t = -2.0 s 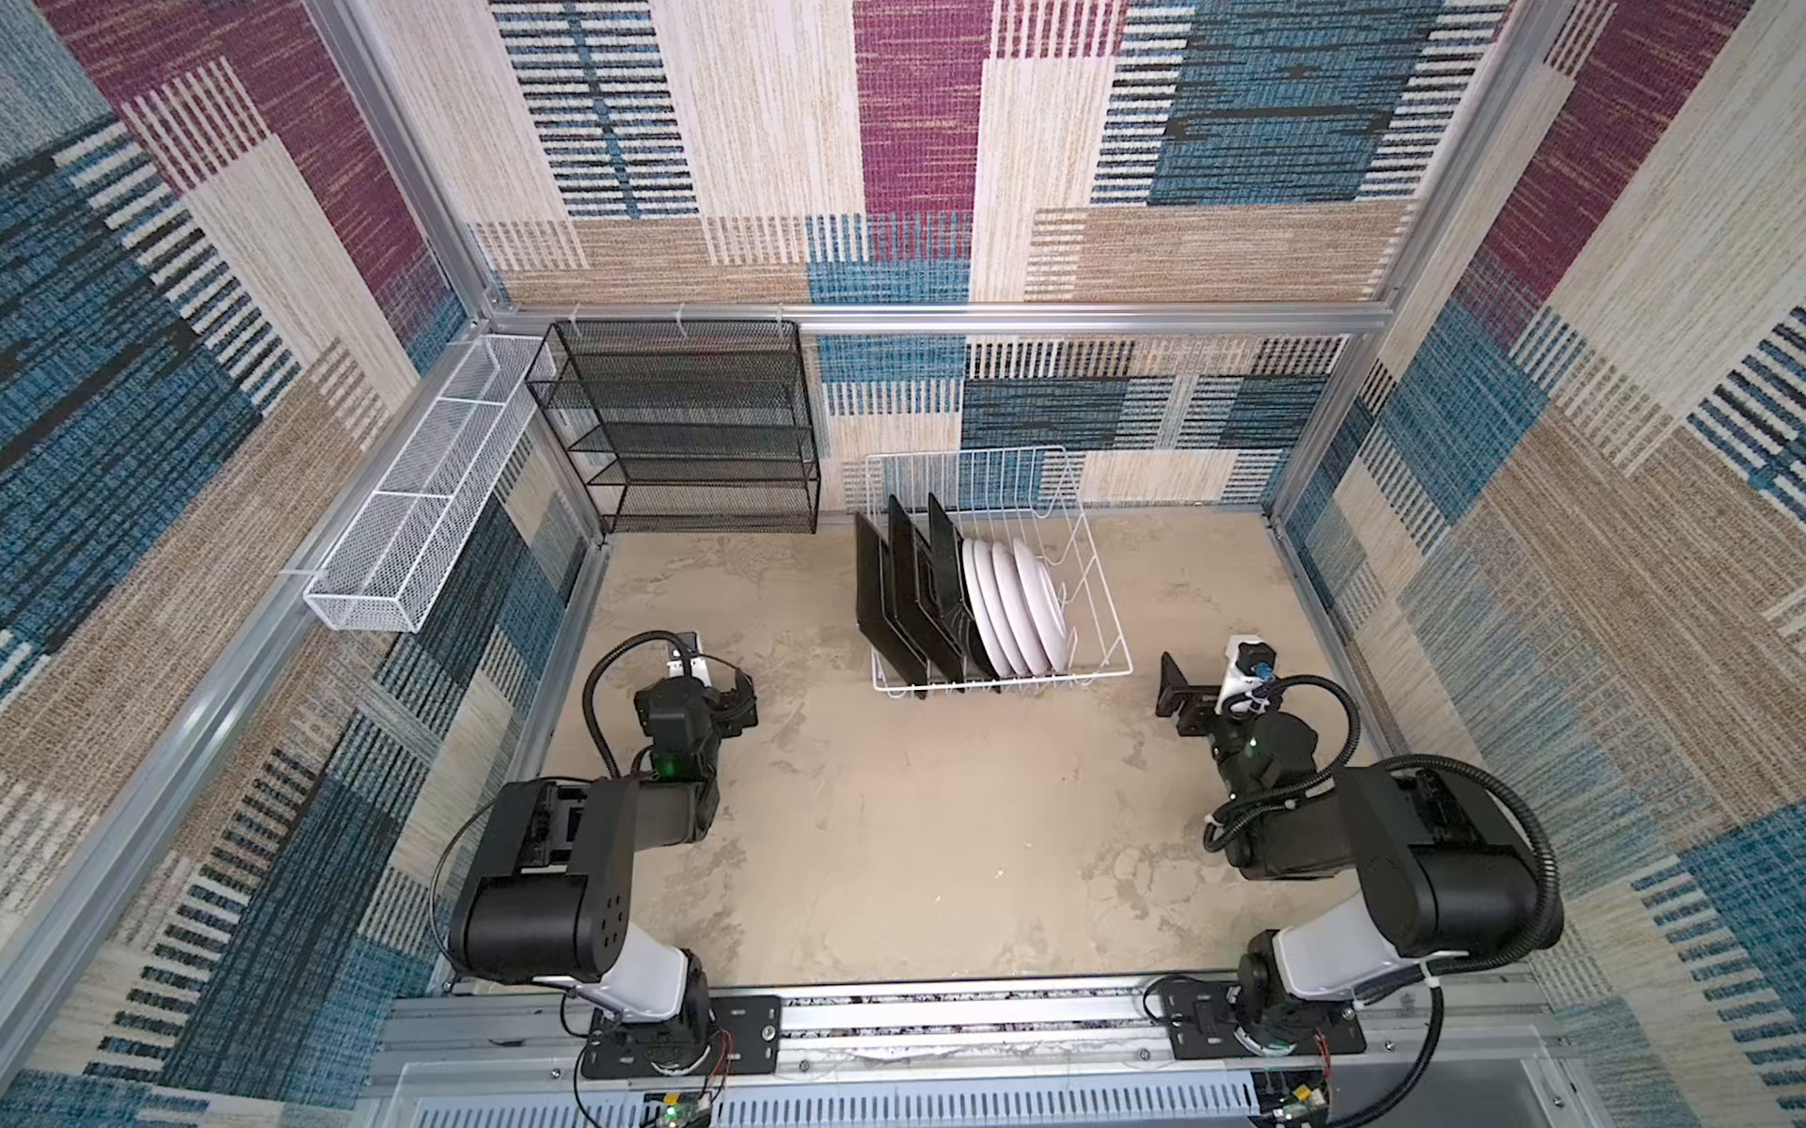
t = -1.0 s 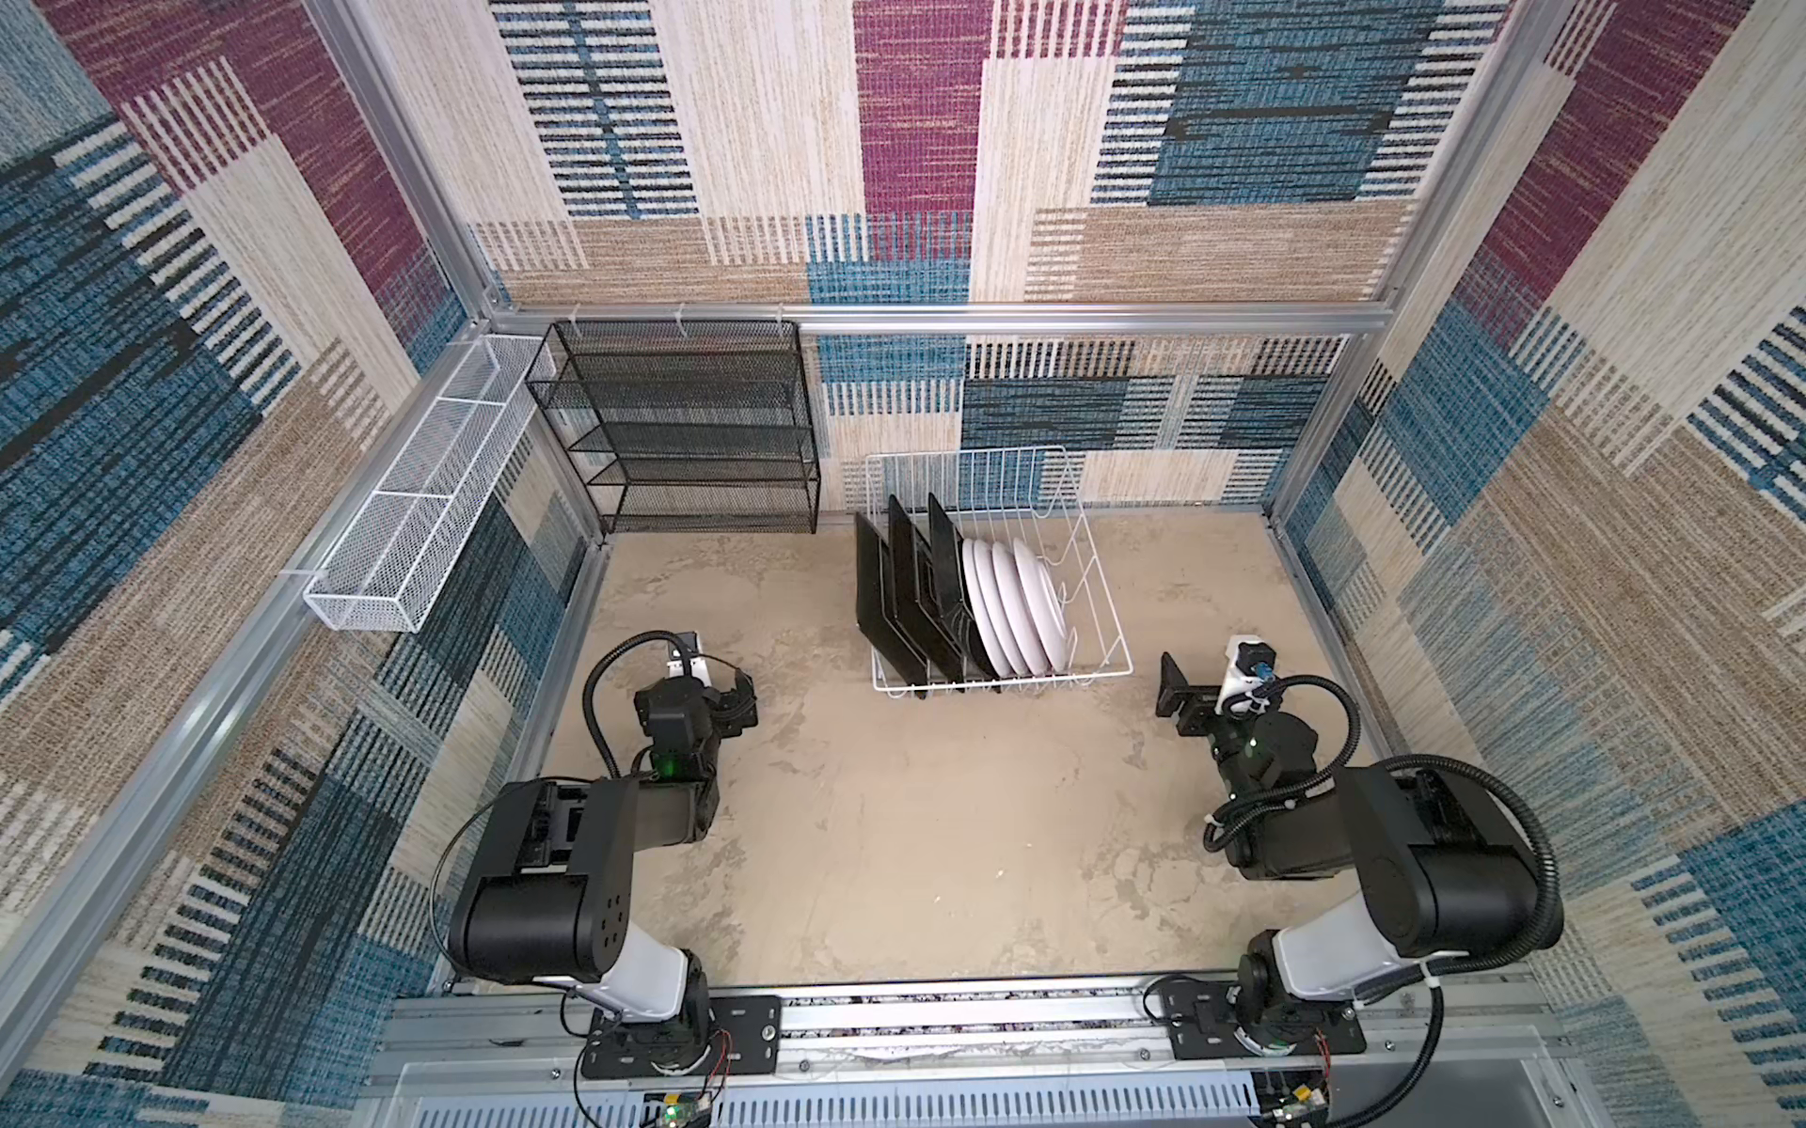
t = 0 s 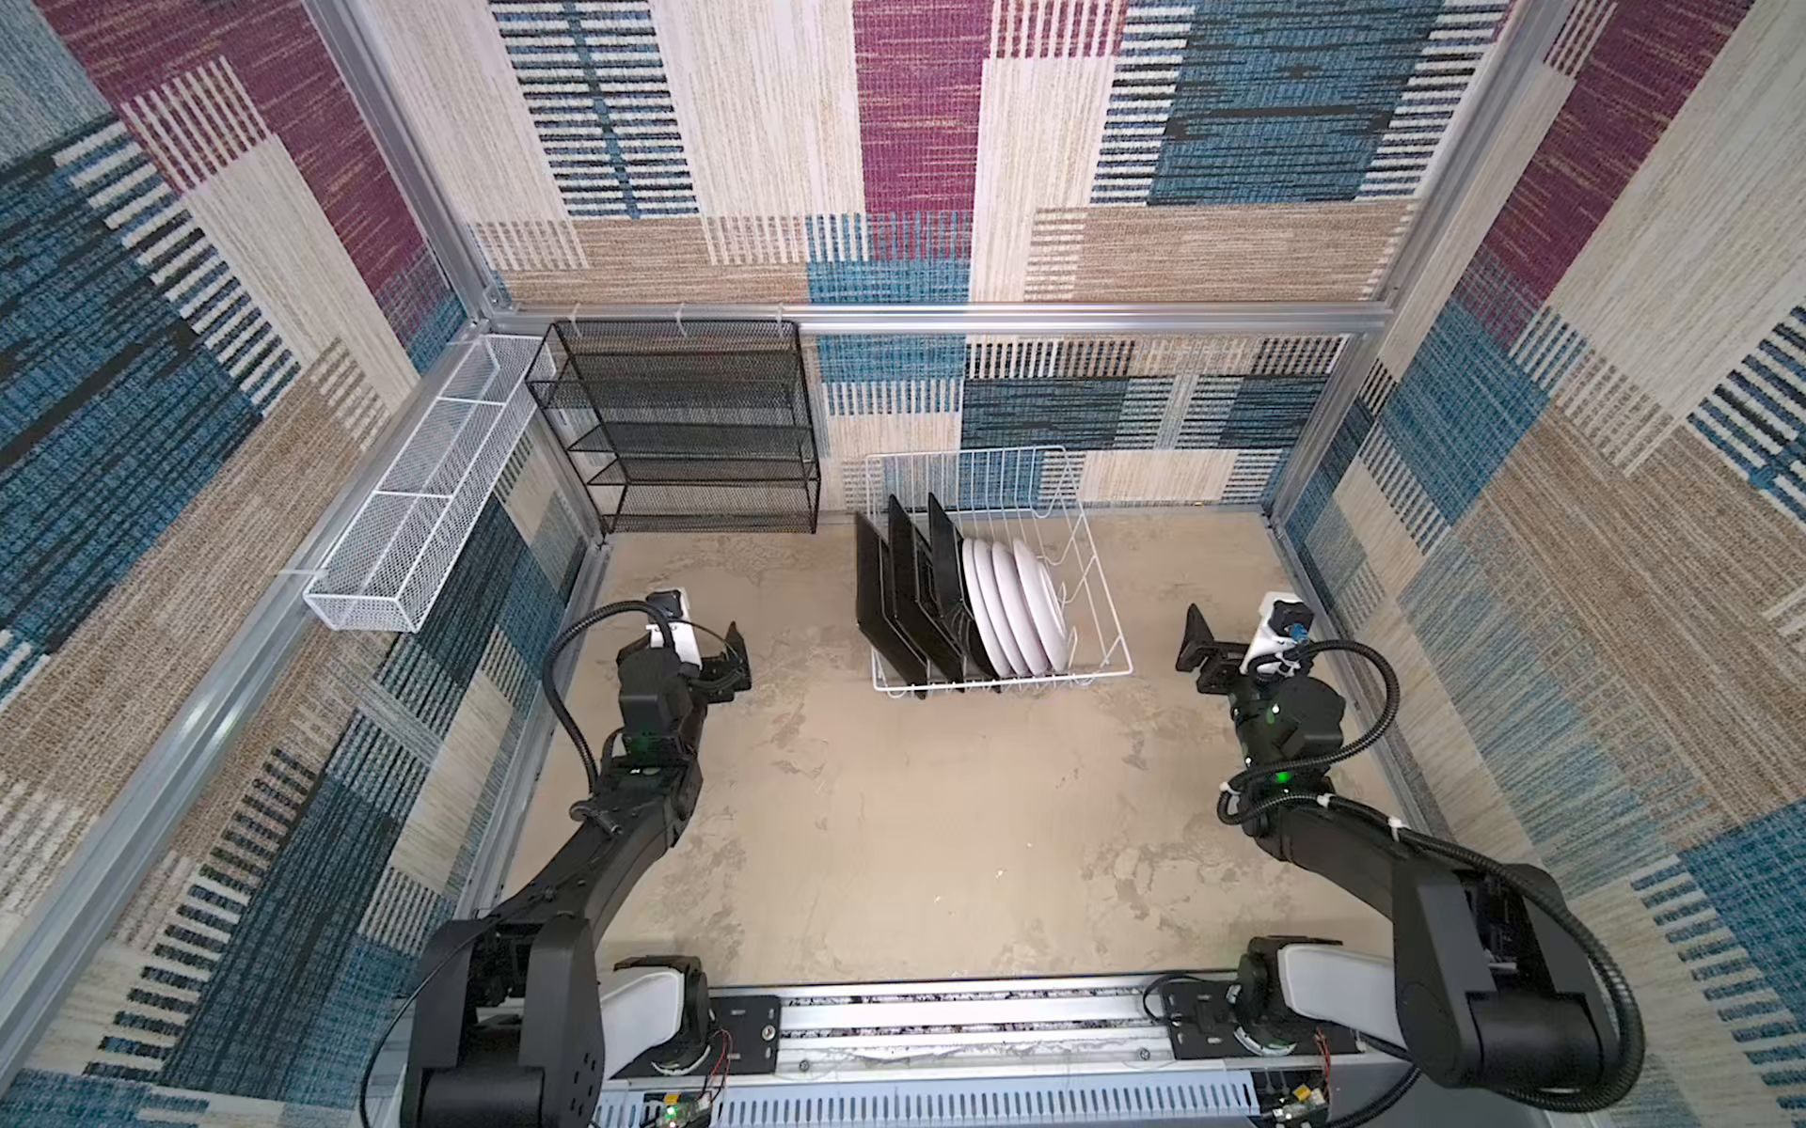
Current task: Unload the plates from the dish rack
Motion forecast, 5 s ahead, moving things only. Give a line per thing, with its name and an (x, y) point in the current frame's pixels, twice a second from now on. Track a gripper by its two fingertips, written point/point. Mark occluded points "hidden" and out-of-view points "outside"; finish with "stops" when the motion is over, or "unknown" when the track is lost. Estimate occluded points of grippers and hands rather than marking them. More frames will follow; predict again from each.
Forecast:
robot's left gripper: (657, 637)/(732, 630) (689, 573)/(758, 558) (796, 574)/(862, 569) (820, 584)/(876, 577) (844, 583)/(886, 576) (854, 590)/(888, 583) (861, 594)/(888, 588) stops
robot's right gripper: (1194, 609)/(1270, 616) (1175, 571)/(1246, 573) (1141, 577)/(1203, 570) (1122, 584)/(1178, 573) (1101, 591)/(1155, 576) (1097, 596)/(1152, 577) (1100, 597)/(1157, 580) stops

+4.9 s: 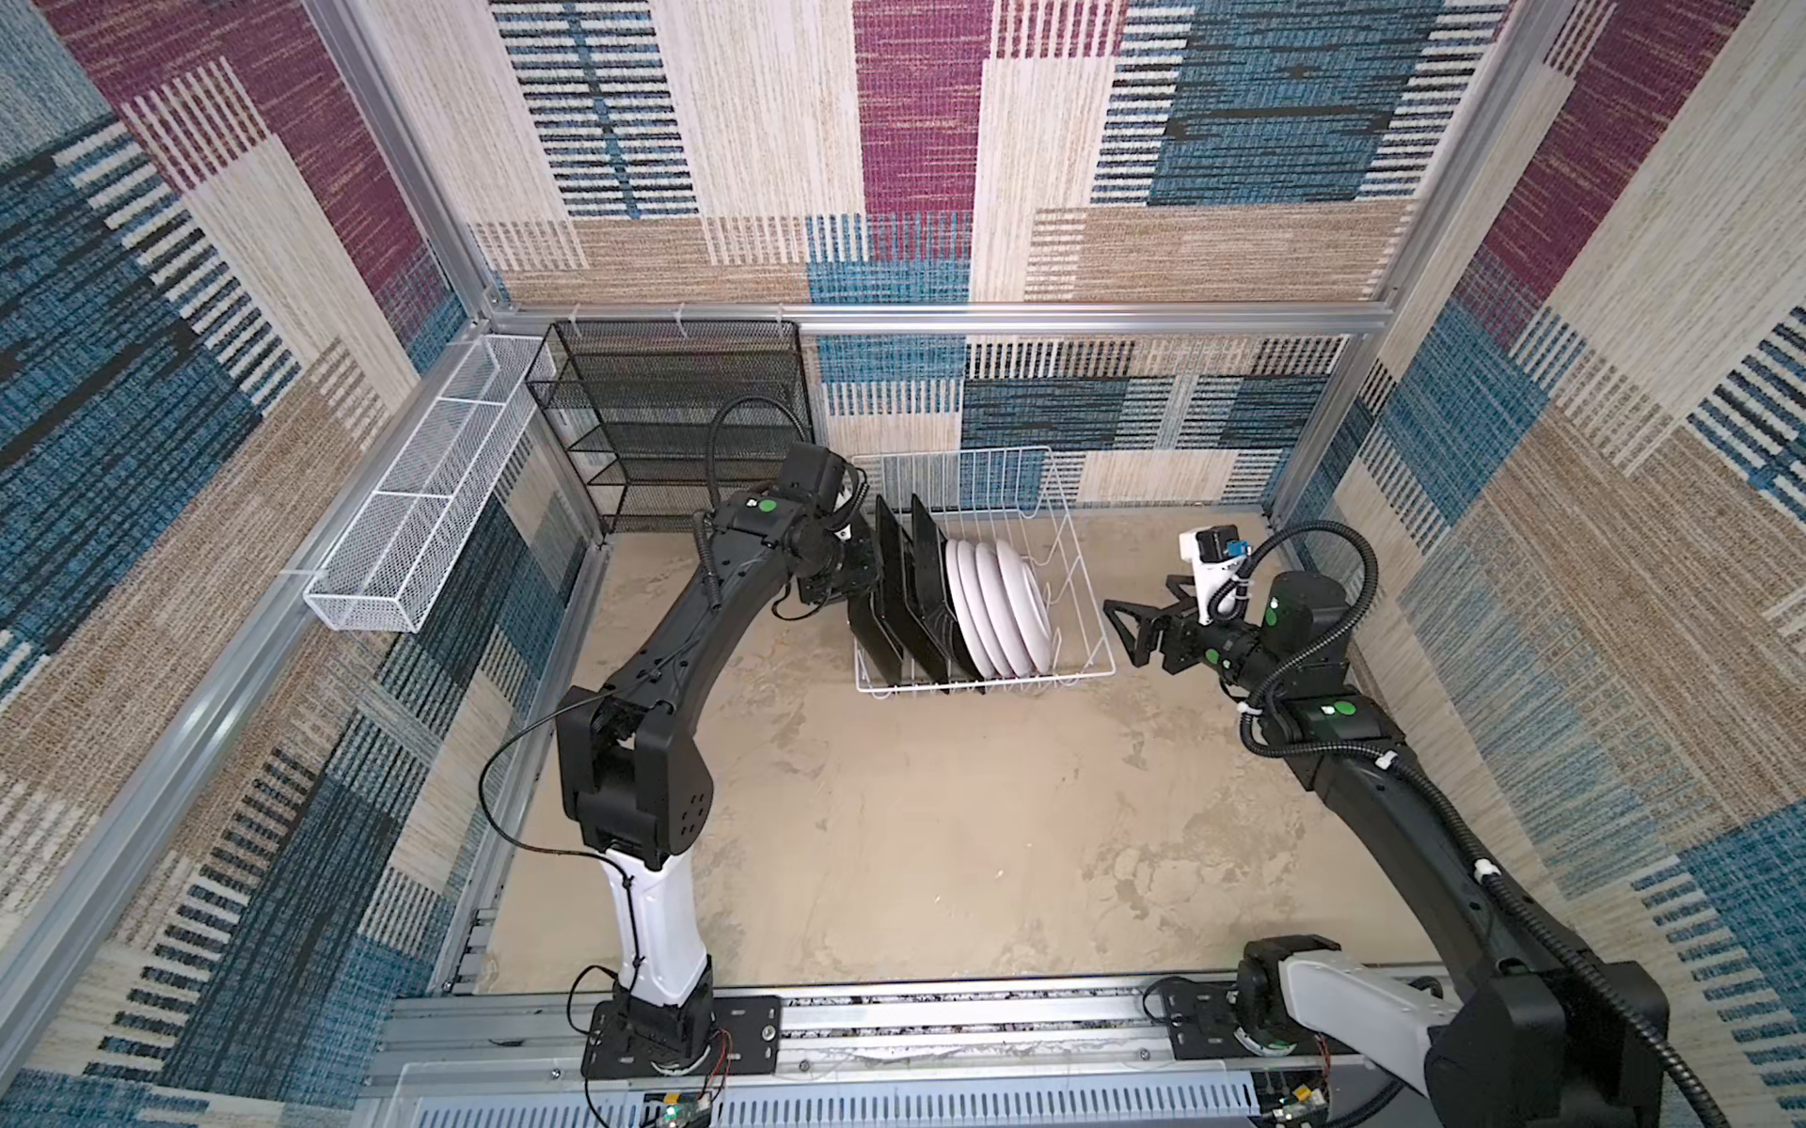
black square plate: (875, 598) (863, 595) (835, 587) (815, 564) (832, 541) (873, 516) (914, 499) (945, 527) (965, 541) stops
robot's left gripper: (869, 586)/(879, 582) (860, 576)/(870, 573) (834, 568)/(844, 565) (816, 552)/(826, 548) (800, 516)/(811, 515) (861, 536)/(871, 543) (890, 543)/(896, 554) (930, 562)/(932, 573) (949, 573)/(949, 583) stops
robot's right gripper: (1106, 604)/(1166, 581) (1104, 604)/(1163, 581) (1102, 601)/(1159, 578) (1099, 600)/(1154, 577) (1096, 581)/(1146, 559) (1087, 556)/(1126, 549) (1082, 503)/(1107, 519) (1065, 509)/(1084, 532) (1039, 520)/(1055, 543) (1011, 532)/(1024, 550) (1011, 540)/(1015, 548)

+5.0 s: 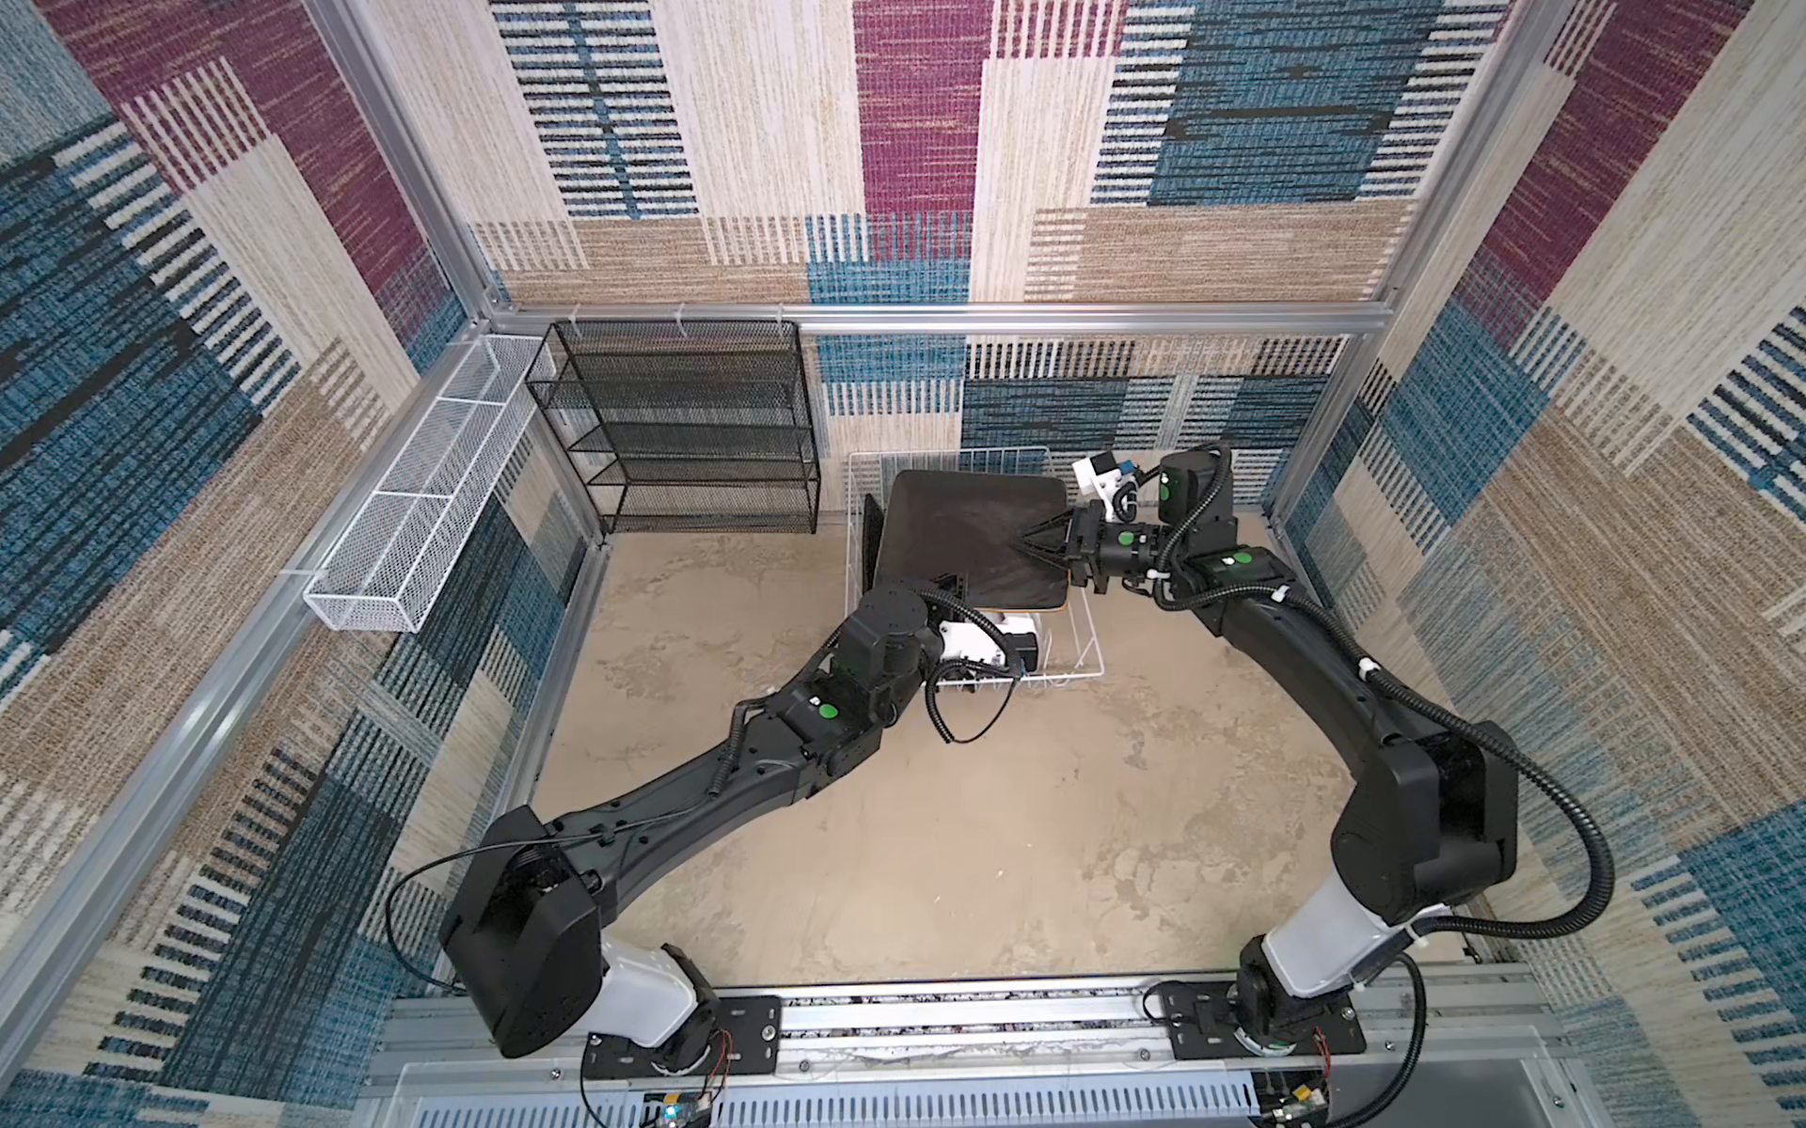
black square plate: (974, 539) (976, 533) (999, 513) (1021, 511) (1027, 516) (1021, 525) (1015, 531) stops
robot's left gripper: (959, 571)/(959, 581) (959, 561)/(960, 581) (931, 520)/(957, 589) (853, 492)/(924, 550) (851, 504)/(920, 524) (921, 539)/(969, 534) (953, 545)/(979, 536) (969, 542)/(980, 537) stops
robot's right gripper: (1011, 540)/(1015, 548) (1015, 533)/(1017, 540) (1041, 513)/(1042, 519) (1071, 502)/(1073, 507) (1069, 513)/(1071, 517) (1065, 519)/(1067, 523) (1058, 527)/(1059, 531) stops

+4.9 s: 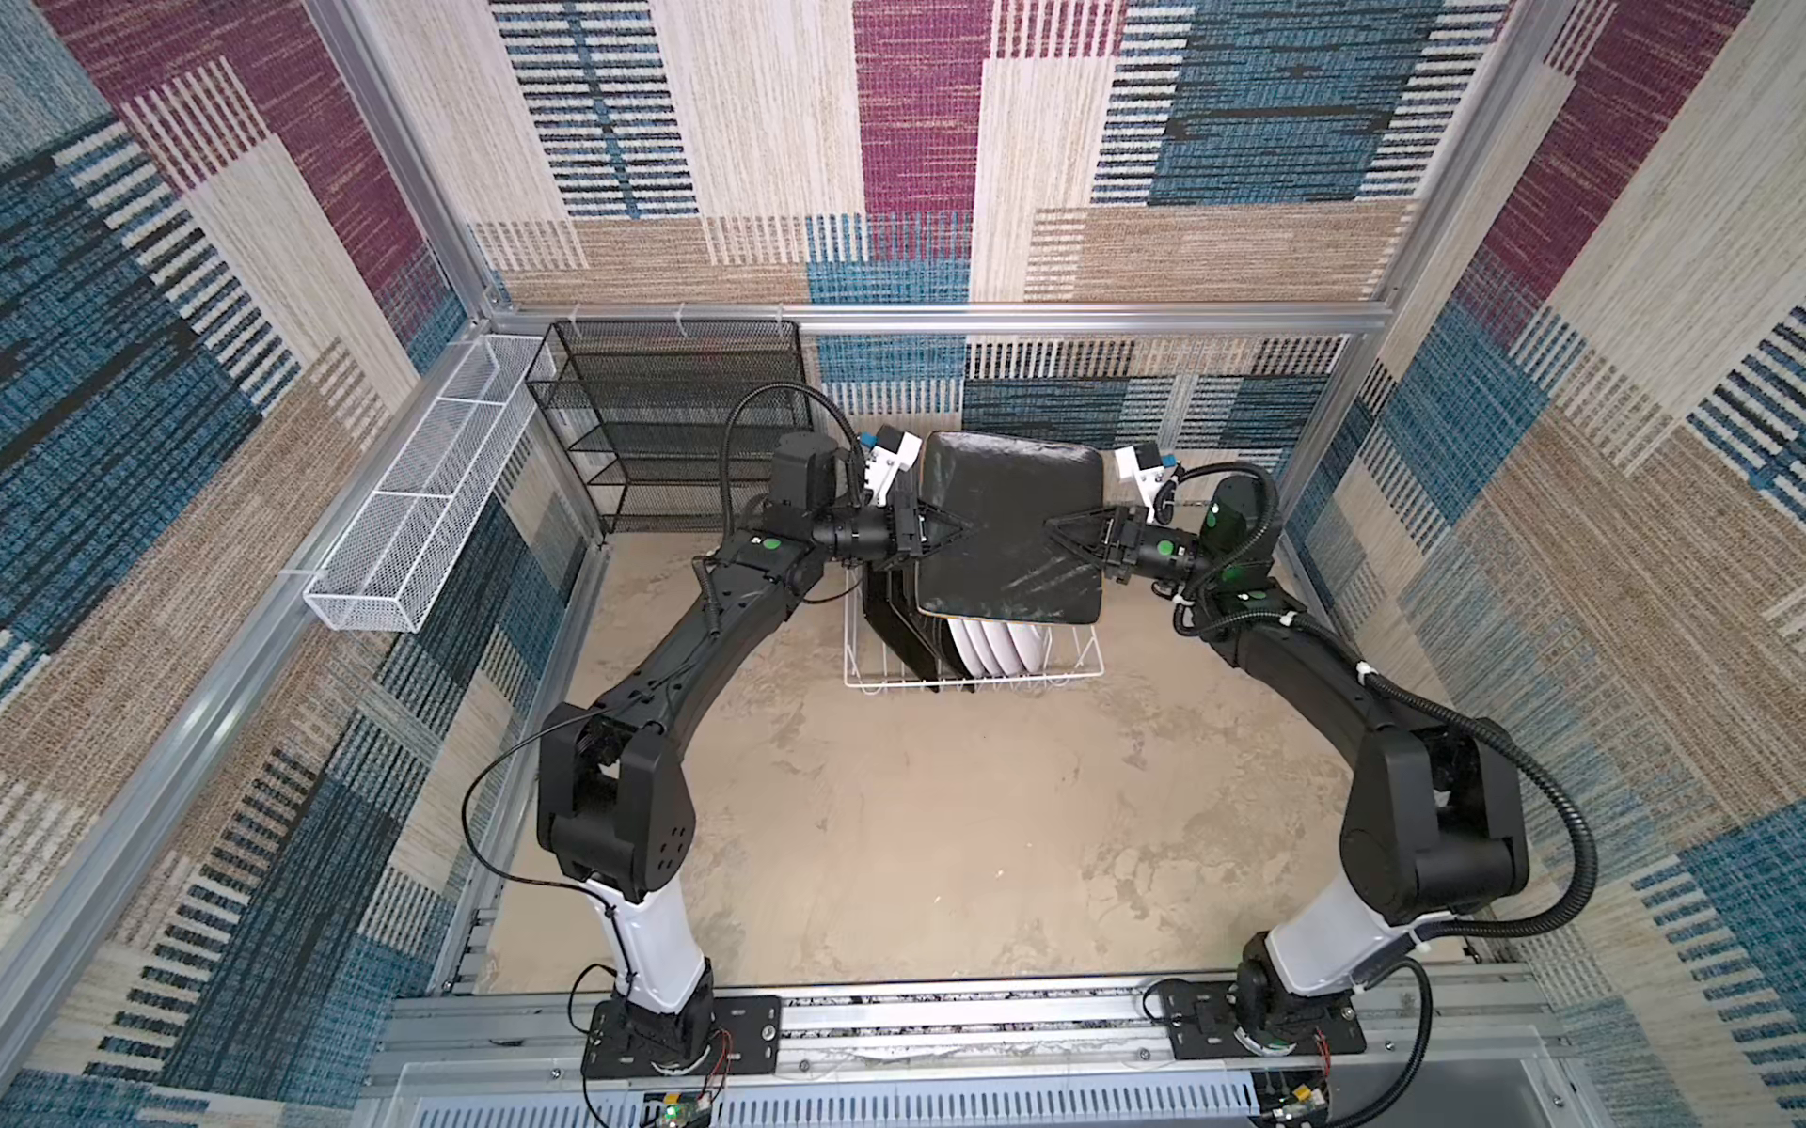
black square plate: (1007, 527) (1007, 530) (998, 524) (972, 512) (911, 502) (809, 531) (753, 575) (745, 606) (745, 627) stops
robot's left gripper: (972, 533)/(977, 530) (969, 534)/(974, 530) (965, 528)/(970, 525) (936, 523)/(941, 520) (871, 501)/(879, 500) (771, 525)/(783, 525) (717, 569)/(730, 570) (722, 593)/(734, 593) (718, 623)/(728, 622) stops
robot's right gripper: (1045, 525)/(1045, 530) (1043, 517)/(1045, 531) (1045, 508)/(1055, 529) (1062, 512)/(1092, 514) (1074, 548)/(1116, 511) (1045, 576)/(1086, 524) (1036, 582)/(1078, 530) (1033, 594)/(1074, 546) stops

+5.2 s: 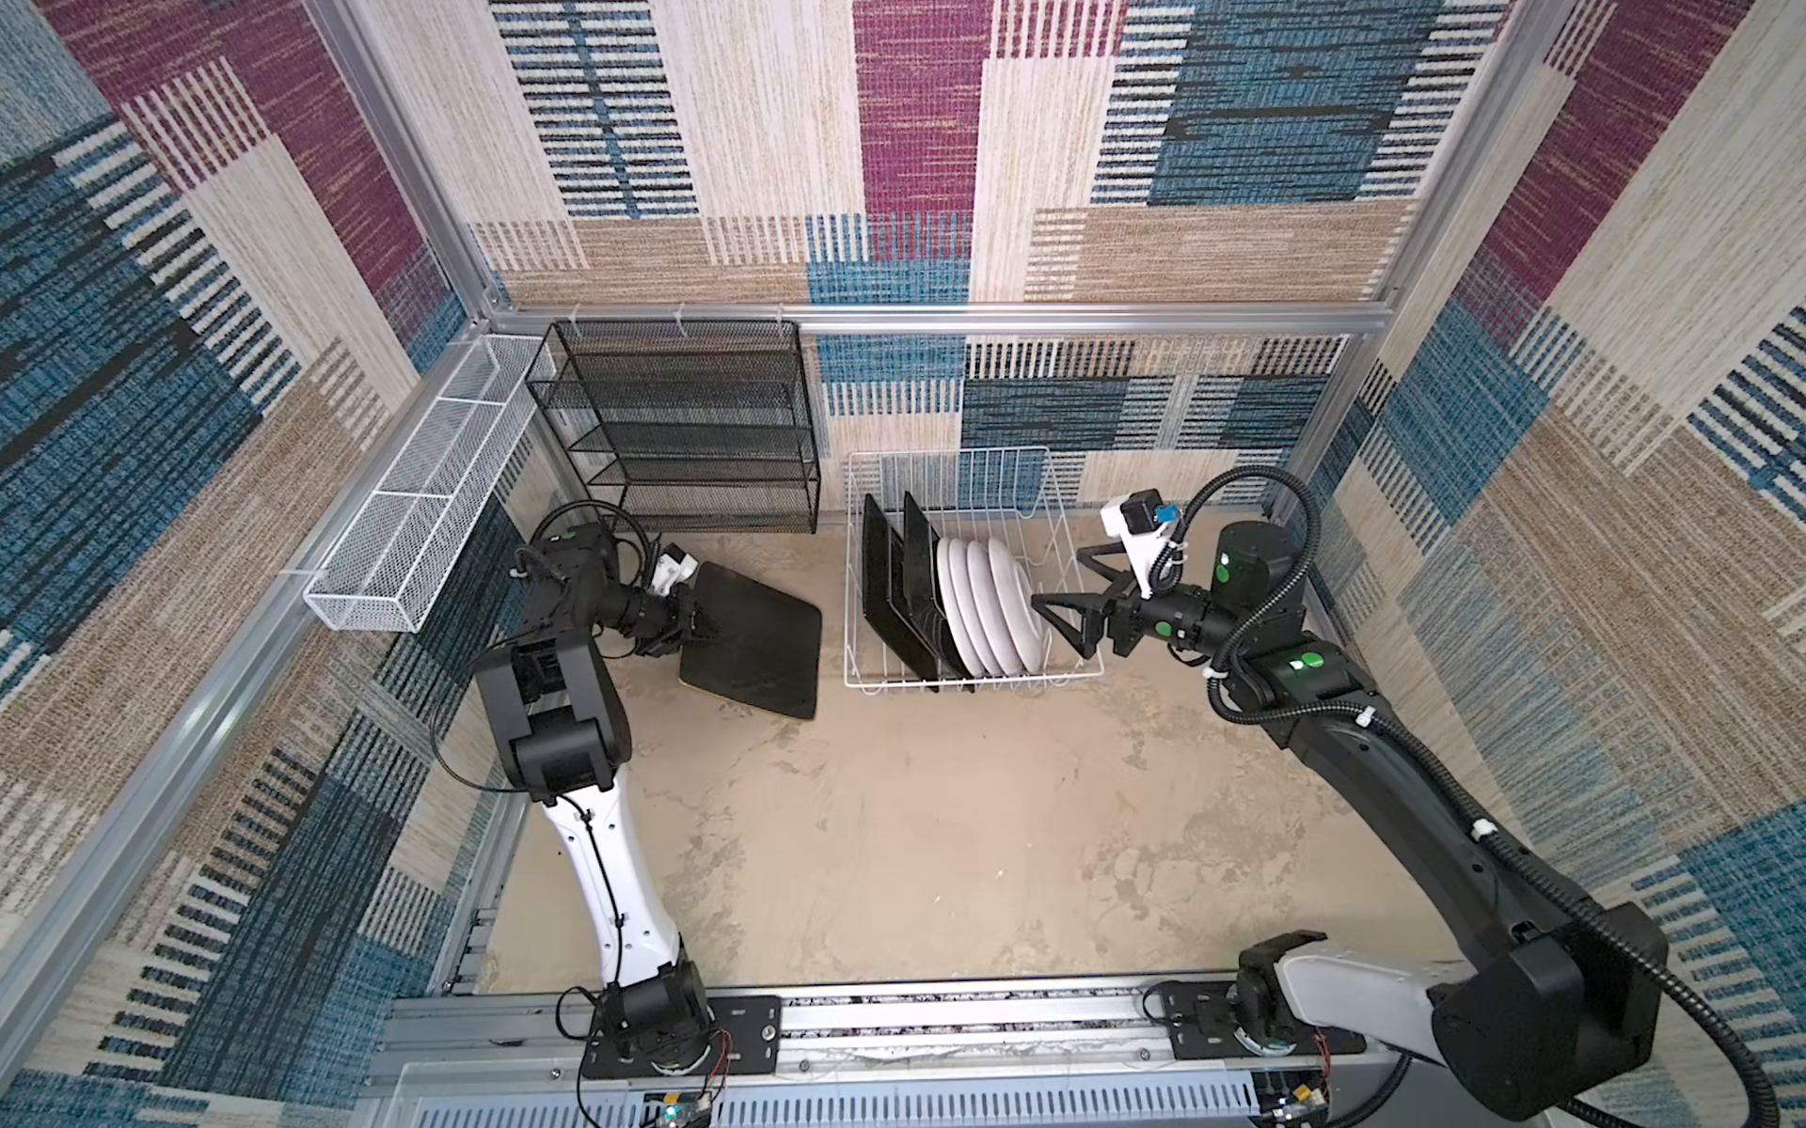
robot's left gripper: (719, 642)/(725, 638) (713, 646)/(720, 641) (700, 655)/(711, 648) (693, 657)/(708, 648) (679, 665)/(701, 654) (661, 643)/(697, 631) (717, 574)/(763, 569) (826, 576)/(873, 574) (861, 568)/(903, 567) (873, 563)/(906, 562) (877, 562)/(900, 560)

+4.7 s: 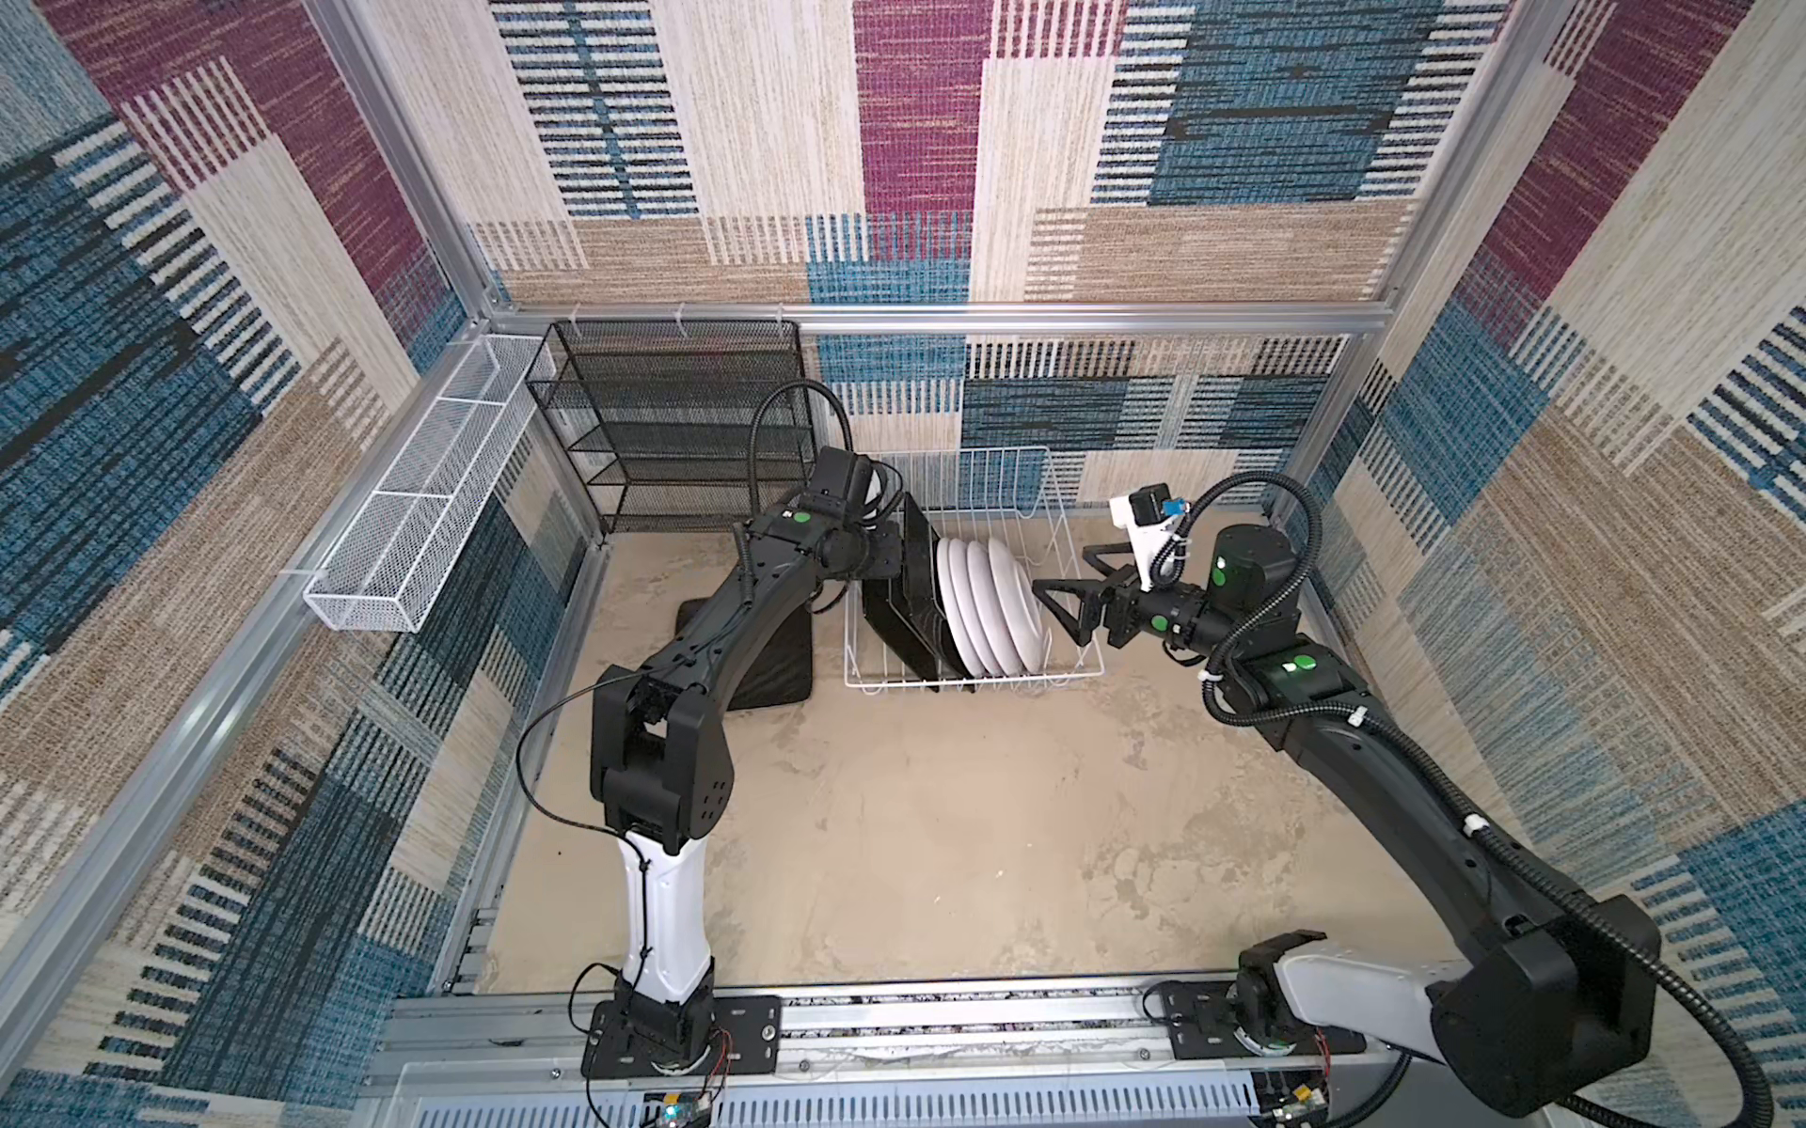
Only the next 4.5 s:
black square plate: (897, 592) (901, 592) (903, 592) (904, 592) (906, 592) (904, 590) (893, 579) (883, 567) (852, 541) (838, 500)
robot's left gripper: (877, 562)/(903, 560) (877, 564)/(906, 562) (873, 587)/(906, 587) (889, 587)/(906, 585) (891, 588)/(907, 585) (894, 584)/(907, 581) (892, 566)/(902, 564) (880, 551)/(890, 549) (857, 542)/(867, 540) (828, 514)/(839, 515)

